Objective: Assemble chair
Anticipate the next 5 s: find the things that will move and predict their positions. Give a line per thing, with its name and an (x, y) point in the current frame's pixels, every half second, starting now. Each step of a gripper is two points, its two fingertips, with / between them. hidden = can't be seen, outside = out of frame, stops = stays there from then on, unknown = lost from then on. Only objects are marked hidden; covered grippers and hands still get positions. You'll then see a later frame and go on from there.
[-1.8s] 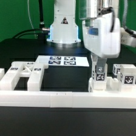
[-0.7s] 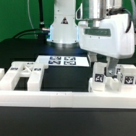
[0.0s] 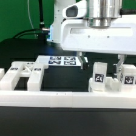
white chair leg: (99, 77) (99, 77) (98, 77) (99, 77) (99, 77) (99, 78) (99, 78) (99, 78) (95, 78) (95, 78) (97, 78)
white chair leg: (128, 78) (128, 78) (128, 78) (128, 78) (128, 78) (128, 79) (128, 79) (128, 79) (123, 78) (124, 78) (127, 77)
white chair seat: (111, 88) (111, 88) (111, 88) (112, 88) (111, 88) (111, 89) (111, 89) (111, 89) (107, 88) (108, 88) (111, 88)
gripper: (87, 69)/(113, 72) (89, 70)/(106, 71) (93, 71)/(105, 72) (95, 71)/(103, 73) (96, 71)/(100, 73) (90, 70)/(109, 74) (87, 70)/(113, 72) (82, 70)/(110, 72) (87, 71)/(102, 72) (89, 71)/(101, 72) (91, 71)/(98, 73)

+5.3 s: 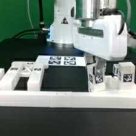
white chair leg: (96, 78) (98, 78) (99, 78) (100, 78) (99, 78) (98, 78) (99, 79) (100, 79) stops
white chair leg: (127, 76) (127, 77) (128, 78) (128, 79) (127, 79) (127, 79) (128, 79) stops
gripper: (91, 71)/(97, 74) (90, 67)/(111, 72) (87, 67)/(115, 69) (86, 69)/(114, 69) (87, 70)/(109, 70) (93, 70)/(105, 70) (94, 69)/(106, 71) (95, 68)/(103, 71) (98, 68)/(100, 71) (95, 67)/(105, 73) (90, 68)/(112, 73)

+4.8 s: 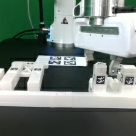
white chair leg: (100, 79) (101, 78) (99, 76) (98, 75) (98, 75) (98, 75) (98, 75) (98, 75) (98, 75) (97, 72) (91, 59)
white chair leg: (129, 79) (129, 78) (127, 77) (125, 75) (125, 75) (125, 75) (125, 75) (125, 75) (124, 75) (123, 73) (118, 61)
white chair seat: (112, 89) (112, 88) (110, 87) (109, 86) (109, 86) (109, 86) (109, 86) (108, 86) (107, 85) (104, 82) (98, 69)
gripper: (91, 68)/(110, 73) (91, 67)/(118, 70) (86, 67)/(114, 68) (85, 55)/(112, 55) (84, 55)/(110, 56) (80, 63)/(104, 63) (80, 69)/(103, 70) (79, 83)/(102, 84) (82, 85)/(95, 85) (82, 81)/(94, 82) (74, 60)/(86, 60)

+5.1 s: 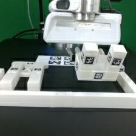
white chair leg: (89, 57) (83, 61) (71, 75) (64, 81) (64, 83) stops
white chair leg: (116, 58) (109, 61) (96, 75) (89, 82) (88, 83) stops
white chair seat: (96, 66) (91, 63) (79, 67) (75, 69) stops
gripper: (74, 61)/(86, 61) (71, 54)/(83, 54) (61, 58)/(72, 58) (57, 61)/(68, 61) (49, 65)/(72, 65) (46, 67)/(69, 67) (43, 63)/(67, 64) (19, 60)/(45, 59) (14, 63)/(39, 63) (14, 66)/(39, 67) (19, 71)/(45, 72)

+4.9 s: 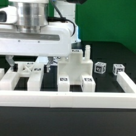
white chair leg: (64, 83) (64, 83) (64, 83) (64, 83) (65, 83) (66, 83) stops
white chair leg: (88, 83) (88, 83) (88, 83) (89, 83) (89, 83) (90, 84) stops
white chair seat: (75, 69) (75, 69) (75, 69) (76, 70) (76, 70) (77, 70) (78, 70) stops
white chair backrest: (25, 75) (25, 75) (25, 75) (25, 75) (25, 75) (25, 75) (25, 75) (24, 74) (23, 67) (25, 56) (39, 33)
gripper: (18, 71)/(43, 72) (19, 72)/(45, 72) (20, 74)/(46, 74) (21, 78)/(45, 78) (22, 80)/(46, 80) (21, 82)/(45, 82) (23, 83)/(46, 83) (27, 84)/(44, 84) (30, 82)/(40, 82) (29, 59)/(40, 59) (48, 33)/(59, 32)

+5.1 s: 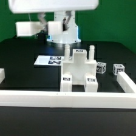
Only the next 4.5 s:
white chair backrest: (42, 28) (58, 32) (71, 37) (80, 40) (80, 40) (80, 40) (81, 40) (81, 39) (81, 39) (79, 40)
gripper: (55, 30)/(67, 29) (66, 35)/(78, 34) (86, 42)/(98, 42) (88, 45)/(100, 45) (88, 45)/(99, 45) (88, 46)/(99, 45) (89, 46)/(100, 45) (89, 45)/(100, 45) (90, 45)/(101, 45) (86, 45)/(97, 45)

